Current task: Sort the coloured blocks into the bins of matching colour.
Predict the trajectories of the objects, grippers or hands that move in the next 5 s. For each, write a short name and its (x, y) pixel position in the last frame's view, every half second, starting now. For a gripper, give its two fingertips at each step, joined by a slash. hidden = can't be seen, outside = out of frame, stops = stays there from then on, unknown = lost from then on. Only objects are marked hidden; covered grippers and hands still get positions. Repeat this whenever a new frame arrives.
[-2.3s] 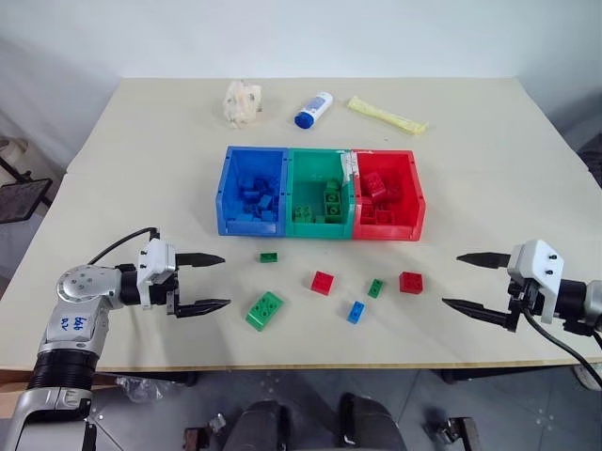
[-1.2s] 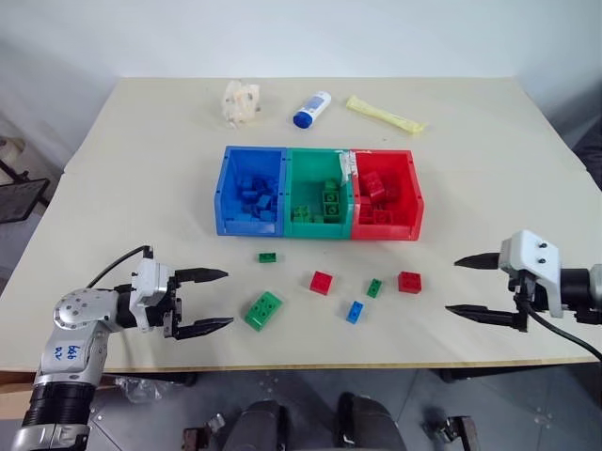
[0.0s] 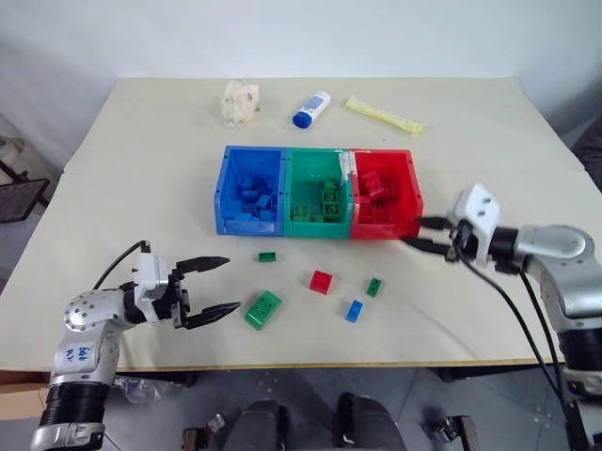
red square block: (408, 228) (392, 188) (382, 201) (384, 201) (383, 201) (381, 201) (380, 201) hidden hidden hidden hidden
small green block: (373, 287) (372, 287) (374, 287) (376, 288) (376, 288) (374, 288) (373, 289) (346, 231) (311, 187) (309, 186) (306, 185)
left gripper: (230, 260)/(241, 303) (243, 251)/(251, 295) (244, 251)/(249, 294) (245, 252)/(249, 295) (246, 253)/(249, 297) (240, 261)/(244, 305) (235, 267)/(240, 312) (238, 258)/(244, 303) (241, 250)/(246, 295) stops
right gripper: (412, 220)/(399, 238) (407, 163)/(386, 190) (426, 214)/(409, 252) (436, 249)/(426, 293) (399, 259)/(392, 302) (378, 269)/(374, 303) (360, 280)/(359, 300) (338, 215)/(331, 237) (322, 161)/(304, 192) (356, 202)/(343, 239) (390, 243)/(381, 286)

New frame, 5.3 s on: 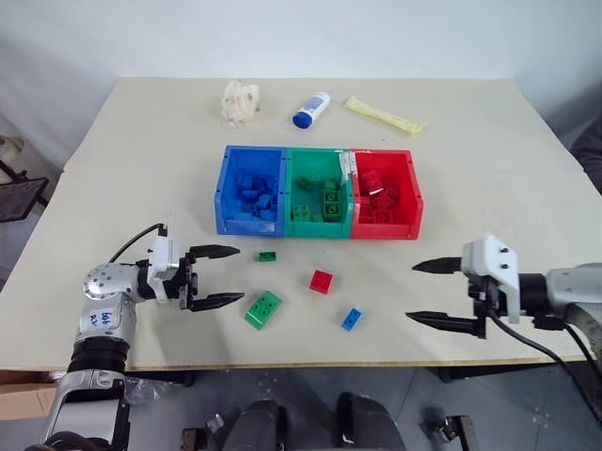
red square block: (382, 201) (383, 201) (383, 201) (383, 201) hidden hidden (369, 199) (374, 199) stops
small green block: (305, 184) (306, 184) (306, 184) (306, 184) hidden hidden (292, 184) (297, 184) stops
small blue block: (351, 319) (352, 320) (349, 312) (335, 277) (295, 229) (248, 184) (246, 186) (252, 186) stops
red square block: (321, 282) (322, 282) (322, 282) (322, 283) (317, 283) (311, 283) (311, 283) (315, 282) (315, 283) (318, 280) (325, 264)
left gripper: (241, 251)/(245, 294) (241, 264)/(245, 311) (242, 273)/(247, 321) (245, 264)/(251, 310) (246, 257)/(253, 302) (248, 251)/(256, 295) (245, 247)/(255, 288) (228, 261)/(241, 303) (228, 261)/(239, 306) (230, 266)/(240, 310) (235, 262)/(245, 307)
right gripper: (411, 268)/(404, 314) (374, 287)/(369, 329) (344, 295)/(340, 331) (330, 265)/(326, 288) (292, 213)/(283, 237) (257, 169)/(244, 201) (299, 214)/(290, 260) (377, 256)/(371, 297) (362, 257)/(353, 298) (314, 259)/(305, 293) (317, 253)/(311, 272)

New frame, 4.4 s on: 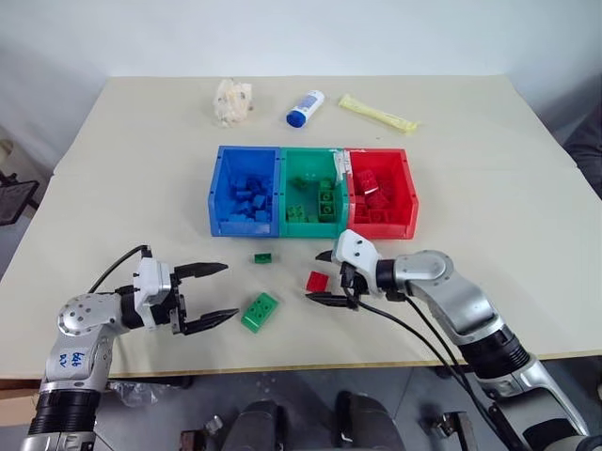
red square block: (376, 200) (376, 200) (375, 200) (374, 199) (374, 199) (376, 199) (377, 200) (380, 200) stops
small green block: (299, 183) (299, 183) (298, 183) (296, 183) (296, 183) (298, 183) (299, 183) (302, 182) (312, 182) (310, 182) (307, 182)
small blue block: (254, 185) (254, 185) (253, 185) (251, 185) (251, 185) (253, 185) (254, 185) (257, 184) (267, 183) hidden (262, 183)
red square block: (317, 282) (321, 274) (342, 246) (362, 223) (370, 213) (371, 213) (373, 213) (375, 213) (385, 214) stops
large green block: (259, 312) (259, 312) (258, 312) (257, 313) (257, 312) (258, 312) (259, 311) (266, 308) (314, 216) (319, 202) (318, 198)
left gripper: (229, 266)/(239, 310) (234, 265)/(244, 309) (237, 260)/(248, 303) (239, 258)/(252, 297) (217, 280)/(233, 319) (213, 295)/(235, 336) (260, 291)/(284, 329) (264, 298)/(277, 316) (306, 209)/(325, 225) (316, 166)/(347, 199) (243, 227)/(264, 263)
right gripper: (315, 257)/(305, 295) (311, 265)/(307, 284) (341, 229)/(332, 255) (371, 199)/(358, 235) (379, 222)/(370, 265) (368, 244)/(370, 289) (367, 246)/(366, 291) (373, 242)/(369, 288) (400, 226)/(383, 271) (411, 227)/(388, 270) (392, 224)/(378, 266)

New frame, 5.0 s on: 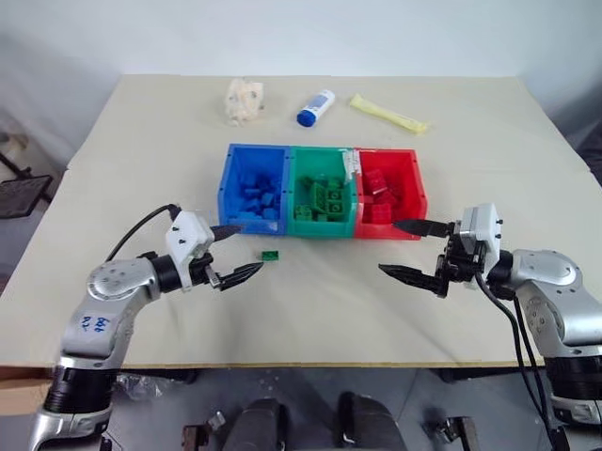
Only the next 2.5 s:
small green block: (270, 256) (268, 256) (269, 256) (270, 255) (293, 232) (313, 204)
left gripper: (243, 227)/(264, 263) (201, 258)/(223, 295) (247, 243)/(268, 277) (276, 239)/(291, 267) (299, 221)/(309, 238) (322, 194)/(328, 206)
right gripper: (392, 224)/(378, 266) (383, 234)/(378, 278) (388, 242)/(383, 287) (400, 248)/(389, 292) (404, 247)/(392, 290) (407, 246)/(393, 288)

